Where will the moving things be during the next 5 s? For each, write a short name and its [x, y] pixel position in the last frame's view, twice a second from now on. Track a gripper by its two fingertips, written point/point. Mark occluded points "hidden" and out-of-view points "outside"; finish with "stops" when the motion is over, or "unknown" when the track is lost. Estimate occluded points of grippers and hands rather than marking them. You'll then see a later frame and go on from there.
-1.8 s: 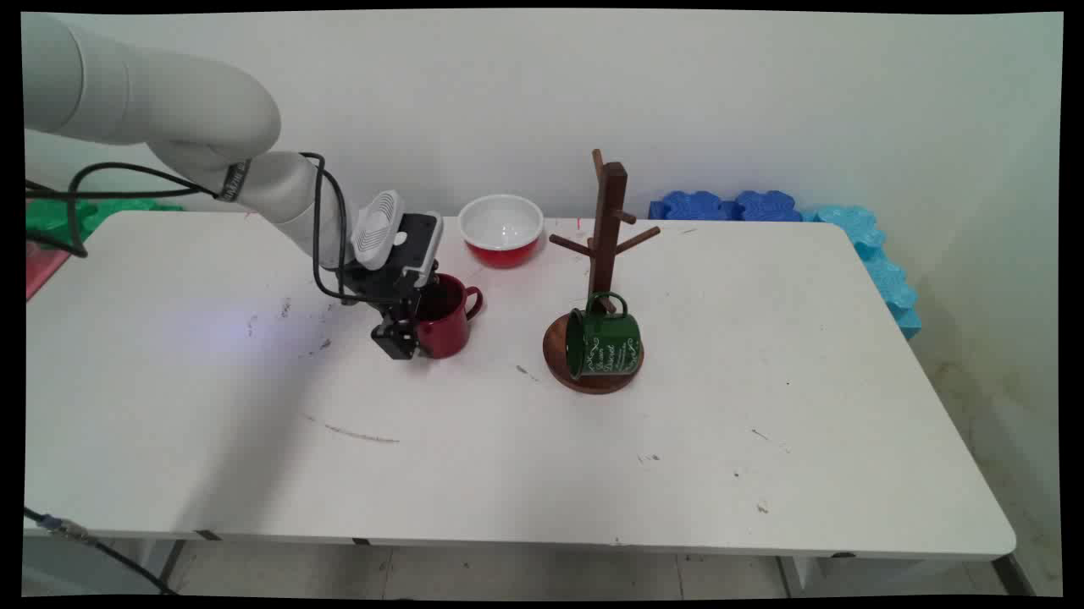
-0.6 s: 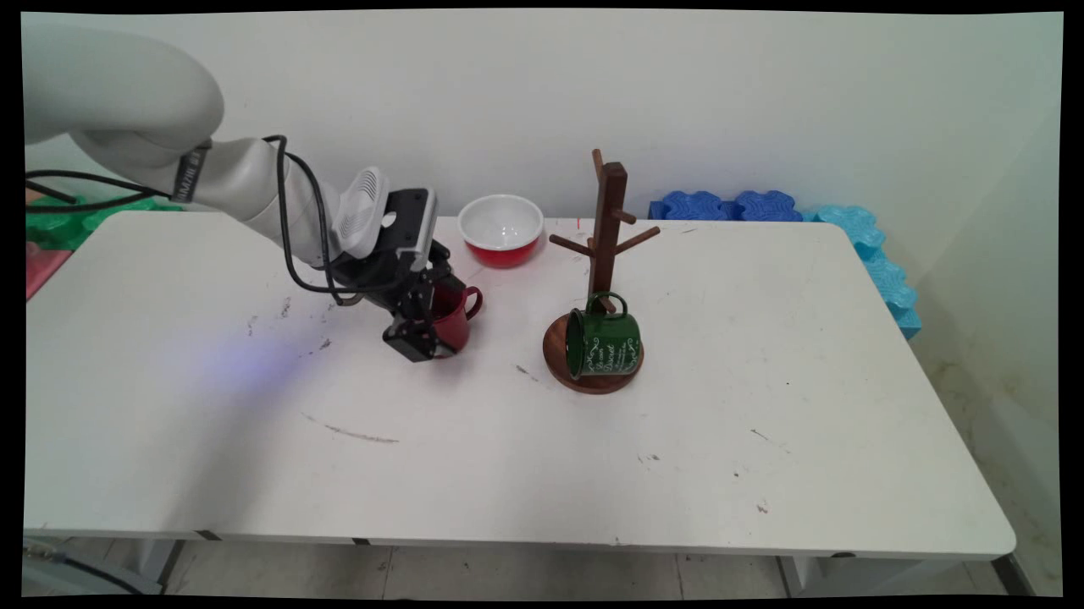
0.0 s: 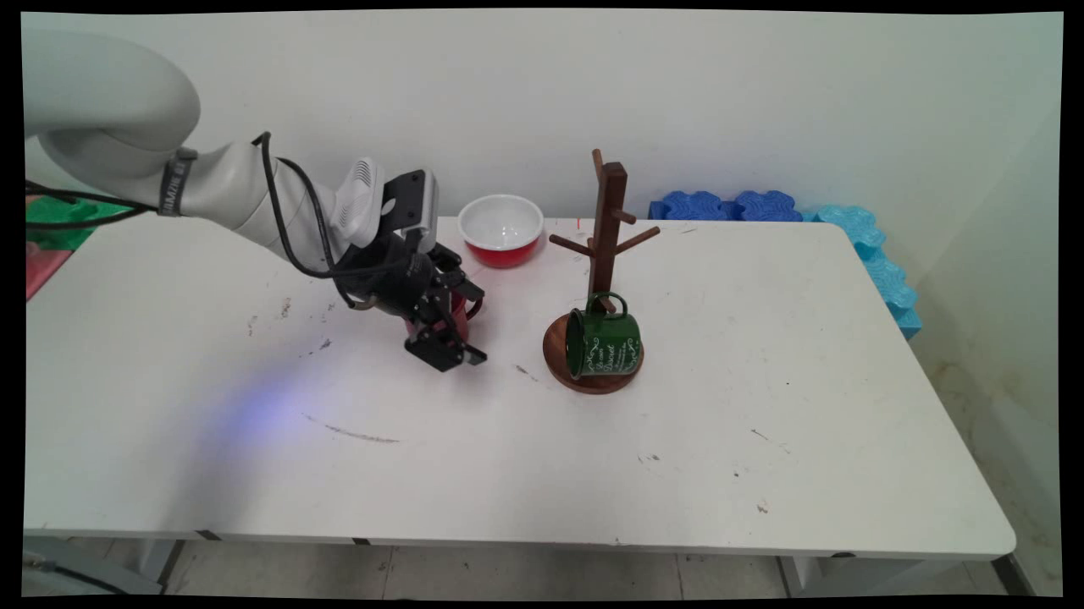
black robot gripper: [484, 357]/[481, 298] [512, 359]/[499, 303] [539, 356]/[516, 306] [562, 354]/[532, 312] [578, 356]/[545, 319] [593, 361]/[558, 327] [606, 365]/[570, 332] [613, 366]/[581, 337] [616, 364]/[591, 342] [619, 363]/[601, 347] [621, 363]/[613, 355]

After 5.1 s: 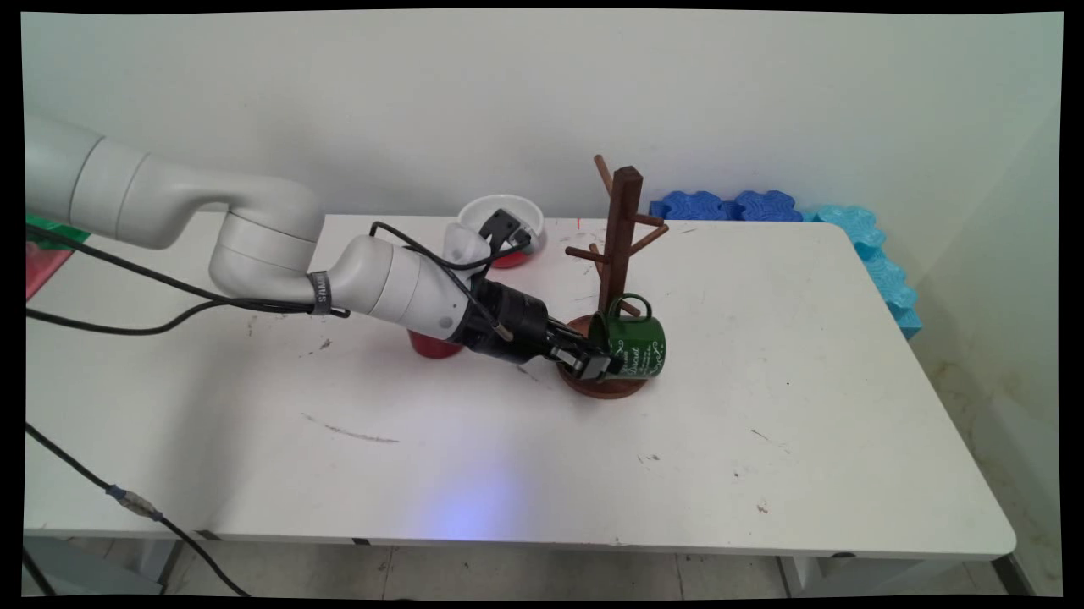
green mug: [630, 343] [632, 343] [637, 342] [639, 351] [642, 360] [643, 370] [620, 369] [596, 355] [565, 342] [533, 329] [512, 326]
black robot gripper: [622, 364]/[616, 357] [624, 364]/[618, 357] [627, 362]/[622, 355] [627, 372]/[623, 366] [628, 383]/[624, 376] [628, 393]/[624, 387] [603, 392]/[601, 386] [578, 378]/[576, 371] [545, 365]/[545, 358] [511, 351]/[513, 344] [489, 347]/[492, 340]

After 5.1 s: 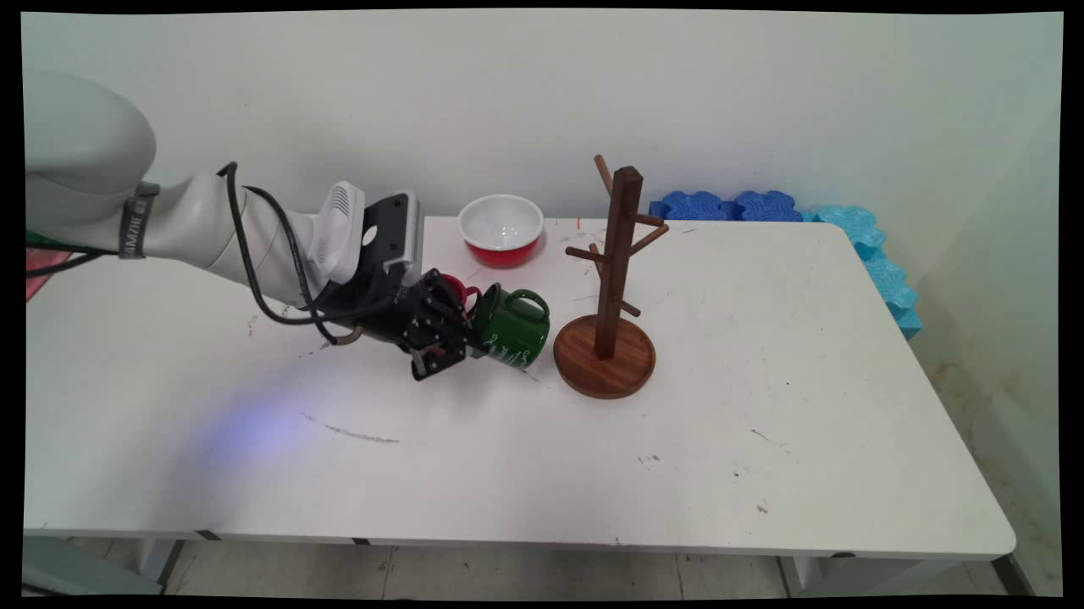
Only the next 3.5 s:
green mug: [510, 326] [500, 331] [501, 329] [503, 327] [499, 340] [497, 343] [499, 348] [498, 353]

